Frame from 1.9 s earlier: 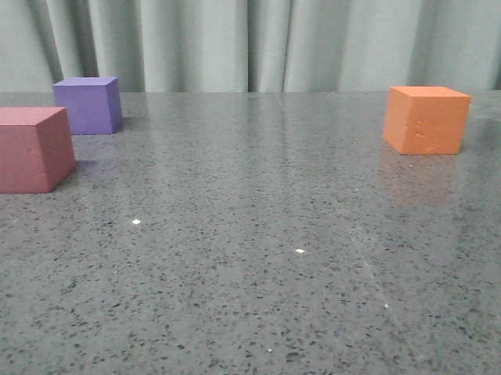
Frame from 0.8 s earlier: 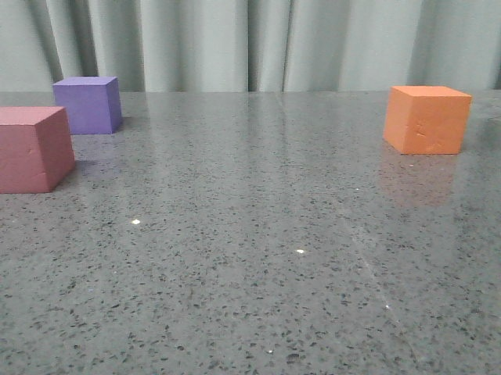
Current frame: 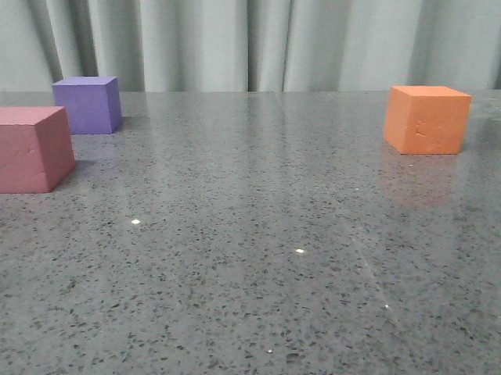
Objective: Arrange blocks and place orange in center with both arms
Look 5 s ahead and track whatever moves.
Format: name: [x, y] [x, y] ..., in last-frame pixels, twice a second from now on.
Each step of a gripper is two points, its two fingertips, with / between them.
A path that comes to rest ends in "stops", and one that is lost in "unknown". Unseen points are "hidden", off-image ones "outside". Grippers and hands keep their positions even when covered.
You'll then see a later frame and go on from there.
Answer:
orange block: [426, 120] [426, 120] [426, 120] [426, 120] [426, 120] [426, 120] [426, 120] [419, 96] [331, 70] [265, 73] [246, 106]
robot's right gripper: outside outside outside outside outside/[477, 11] [403, 76]/[456, 81] [399, 105]/[448, 109] [393, 83]/[435, 88] [298, 47]/[344, 53] [239, 48]/[285, 56] [225, 94]/[269, 99]

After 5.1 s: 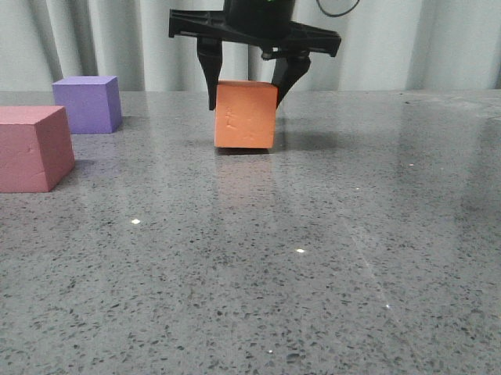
robot's left gripper: outside outside outside outside outside outside outside outside outside outside [188, 22]/[235, 13]
robot's right gripper: [222, 99]/[267, 104] [219, 103]/[267, 108] [220, 60]/[270, 65] outside outside outside outside outside outside outside outside

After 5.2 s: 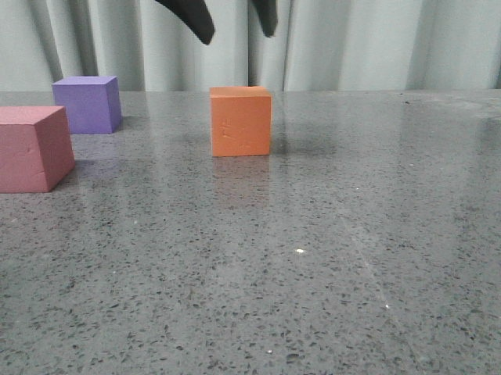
orange block: [240, 121] [240, 121] [240, 121] [240, 121] [236, 122] [229, 117] [198, 82] [154, 30] [115, 38] [77, 45] [63, 58]
robot's left gripper: [217, 29]/[263, 22] [220, 30]/[268, 25] [205, 35]/[254, 29] [220, 77]/[276, 72] [211, 87]/[266, 86] [214, 102]/[254, 102] [175, 51]/[211, 56] [141, 3]/[179, 10] [119, 9]/[156, 15] [76, 20]/[113, 28] [50, 37]/[90, 43]

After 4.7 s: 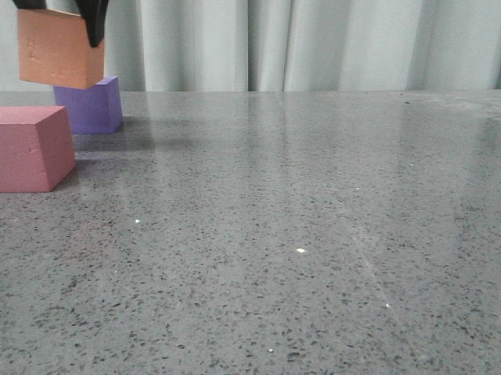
orange block: [61, 48] [64, 64] [62, 76] [68, 78] [69, 87] [70, 96] [68, 105] [65, 110] [62, 112] [59, 123] [59, 122]
robot's left gripper: [51, 25]/[90, 33] [55, 39]/[94, 45] [53, 54]/[90, 57] [56, 54]/[92, 57] [48, 74]/[85, 77] [57, 72]/[92, 74] [50, 88]/[85, 88] [56, 90]/[91, 90] [51, 92]/[86, 92] [48, 102]/[83, 103] [47, 102]/[86, 103]

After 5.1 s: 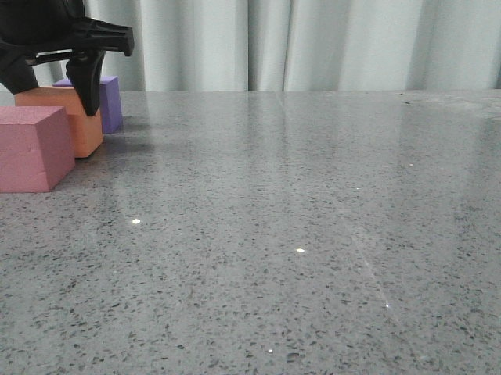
robot's left gripper: [45, 102]/[87, 103] [43, 100]/[95, 102] [31, 68]/[87, 70] outside outside outside outside outside outside outside outside

